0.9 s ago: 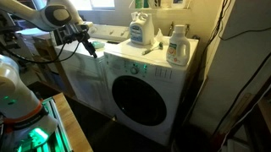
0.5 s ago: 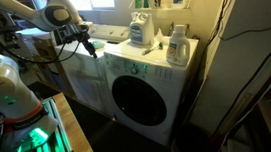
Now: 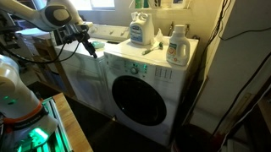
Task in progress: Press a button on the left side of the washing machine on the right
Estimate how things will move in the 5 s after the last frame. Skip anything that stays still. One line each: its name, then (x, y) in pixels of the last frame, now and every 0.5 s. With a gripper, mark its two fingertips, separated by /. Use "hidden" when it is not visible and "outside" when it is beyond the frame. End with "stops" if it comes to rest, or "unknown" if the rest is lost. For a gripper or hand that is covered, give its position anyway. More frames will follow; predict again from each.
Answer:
gripper: (96, 58)/(93, 55) (96, 58)/(93, 55) (102, 61)/(97, 57) (106, 71)/(100, 65) (108, 78)/(104, 75) (110, 76)/(110, 76) (117, 71)/(117, 71) (118, 71)/(118, 71) (121, 74)/(121, 74) (123, 74)/(123, 74) (124, 73)/(124, 73)

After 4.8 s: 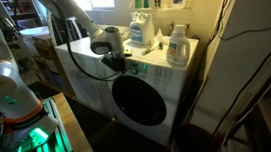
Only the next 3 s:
gripper: (124, 74)/(124, 74) (124, 72)/(124, 72) (125, 72)/(125, 72) (125, 73)/(125, 73) (121, 79)/(121, 79) (108, 60)/(106, 58) (106, 48)/(99, 45)

